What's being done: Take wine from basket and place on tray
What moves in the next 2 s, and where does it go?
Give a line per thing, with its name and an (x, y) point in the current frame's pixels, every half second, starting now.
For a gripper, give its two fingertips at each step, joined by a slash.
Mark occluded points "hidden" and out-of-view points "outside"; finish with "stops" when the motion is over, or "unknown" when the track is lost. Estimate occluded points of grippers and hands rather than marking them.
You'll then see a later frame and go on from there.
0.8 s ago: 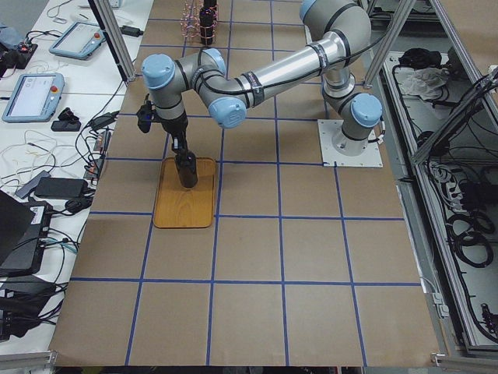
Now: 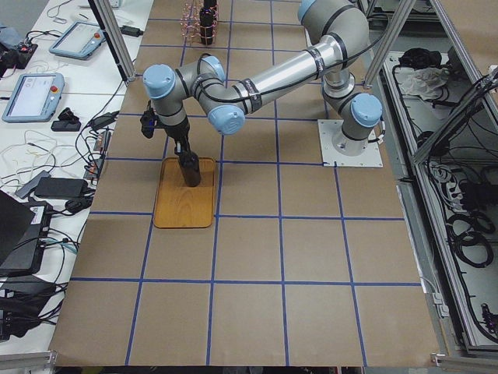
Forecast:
robot's left gripper: (186, 154)/(187, 147) (187, 155)/(188, 143) (190, 130)/(193, 109) (206, 67)/(210, 49) (226, 47)/(231, 31)

